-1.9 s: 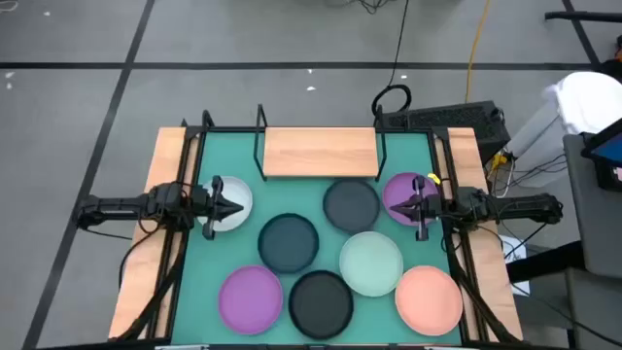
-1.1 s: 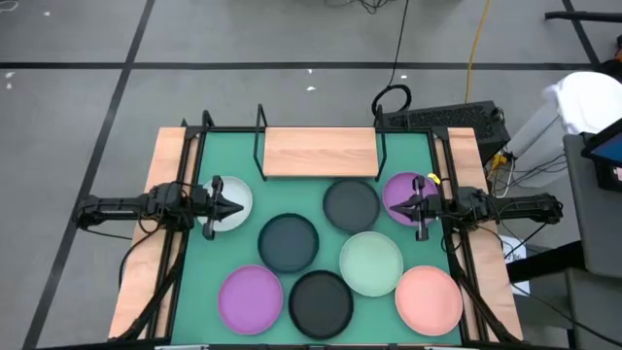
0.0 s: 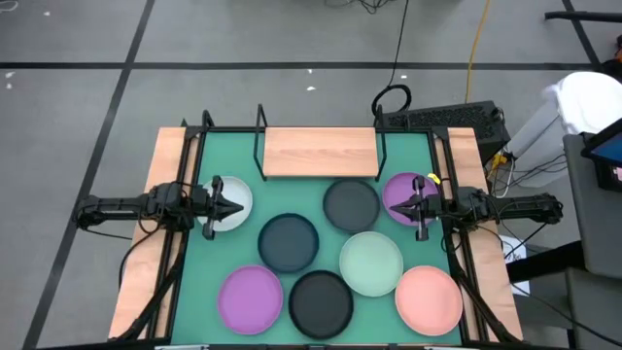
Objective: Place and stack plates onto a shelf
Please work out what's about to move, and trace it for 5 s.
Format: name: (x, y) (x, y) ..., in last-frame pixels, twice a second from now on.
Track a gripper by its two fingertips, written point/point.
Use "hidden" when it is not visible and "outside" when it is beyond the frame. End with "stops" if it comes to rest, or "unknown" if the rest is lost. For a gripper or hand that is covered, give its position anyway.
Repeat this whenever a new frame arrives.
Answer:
robot's left gripper: (244, 209)/(243, 209) (244, 209)/(243, 209) (244, 209)/(243, 209) (244, 209)/(243, 209) (244, 209)/(243, 209) (244, 209)/(243, 209) (244, 209)/(243, 209) (244, 208)/(243, 208) (239, 198)/(239, 199) (247, 195)/(247, 195) (262, 207)/(262, 208)
robot's right gripper: (390, 208)/(390, 208) (390, 209)/(390, 209) (390, 208)/(390, 208) (393, 206)/(393, 206) (390, 193)/(390, 193) (378, 191)/(378, 191) (371, 195)/(371, 195) (368, 205)/(368, 205) (362, 213)/(362, 213) (367, 218)/(367, 218) (371, 220)/(371, 219)

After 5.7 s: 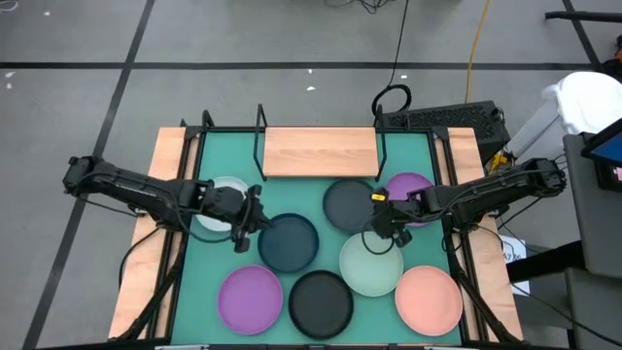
dark gray plate: (351, 205) (351, 205) (350, 205) (347, 205) (341, 208) (328, 192) (325, 147) (327, 129) (330, 131) (338, 140) (345, 145)
robot's right gripper: (375, 224)/(370, 215) (375, 225)/(369, 218) (372, 223)/(369, 220) (368, 217)/(368, 217) (363, 223)/(363, 223) (349, 210)/(349, 210) (344, 171)/(344, 171) (348, 145)/(348, 145) (347, 153)/(347, 153) (352, 162)/(352, 162) (360, 167)/(360, 167)

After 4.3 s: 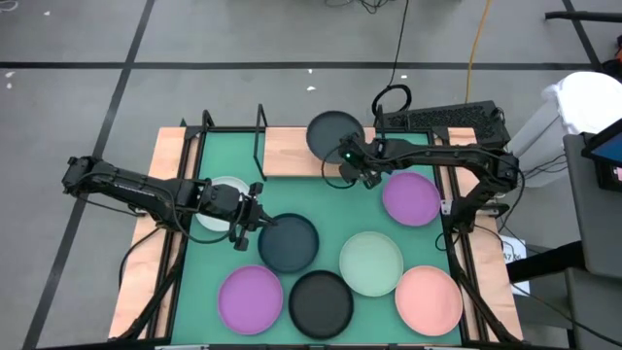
dark gray plate: (335, 137) (343, 144) (348, 146) stops
robot's left gripper: (278, 224)/(277, 224) (278, 224)/(277, 224) (278, 224)/(277, 224) (278, 223)/(278, 224) (278, 219)/(278, 219) (274, 213)/(274, 214) (244, 205)/(249, 212) (238, 214)/(243, 228) (232, 217)/(237, 229) (237, 223)/(237, 225) (240, 226)/(240, 227)
robot's right gripper: (351, 158)/(351, 158) (357, 165)/(357, 165) (363, 168)/(363, 168) (363, 170)/(362, 167) (362, 171)/(361, 163) (350, 214)/(349, 204) (357, 234)/(357, 224) (356, 244)/(356, 233) stops

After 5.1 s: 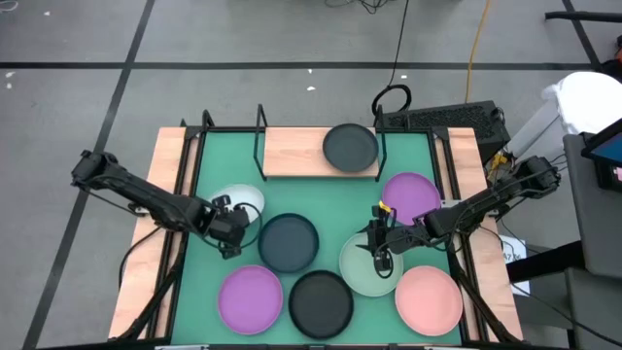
white plate: (236, 206) (246, 207) (277, 204) (294, 185) (304, 167) (302, 153) (296, 148) stops
robot's left gripper: (241, 229)/(241, 229) (246, 232)/(246, 232) (268, 230)/(268, 231) (284, 218)/(284, 218) (297, 192)/(297, 192) (298, 178)/(298, 179) (295, 173)/(295, 174) (293, 171)/(293, 171) (296, 173)/(296, 174) stops

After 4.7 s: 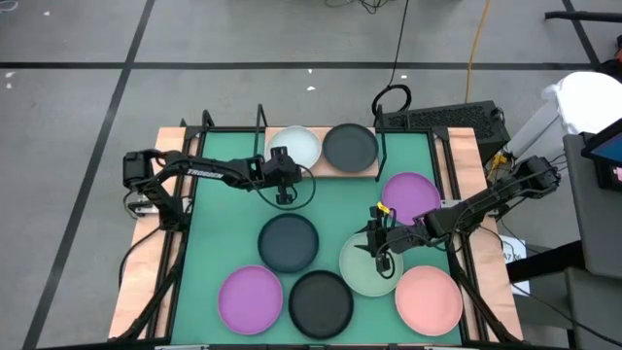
robot's left gripper: (296, 172)/(296, 174) (298, 172)/(299, 174) (300, 172)/(300, 174) (299, 170)/(300, 174) (300, 168)/(301, 175) (303, 172)/(305, 180) (305, 182)/(306, 190) (303, 195)/(303, 203) (301, 203)/(301, 211) stops
robot's right gripper: (354, 244)/(353, 233) (354, 244)/(353, 233) (354, 244)/(353, 233) (354, 244)/(353, 233) (354, 244)/(353, 233) (355, 243)/(354, 232) (370, 234)/(370, 223) (388, 229)/(390, 219) (401, 227)/(403, 218) (405, 229)/(409, 217) (407, 227)/(407, 224)

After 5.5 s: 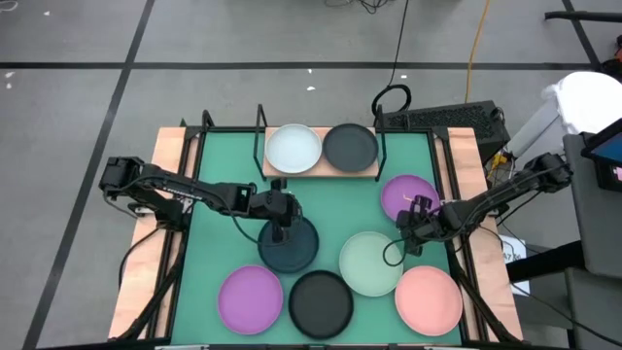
purple plate: (410, 200) (397, 205) (382, 209) (365, 211) (348, 199) (341, 177) (339, 159) (341, 145) (344, 141) (347, 142) (349, 145)
robot's right gripper: (402, 227)/(402, 226) (393, 228)/(393, 228) (384, 230)/(384, 230) (368, 239)/(368, 238) (354, 226)/(354, 226) (346, 205)/(346, 205) (342, 187)/(342, 187) (344, 171)/(344, 171) (344, 164)/(344, 164) (347, 165)/(347, 165) (350, 168)/(350, 168)

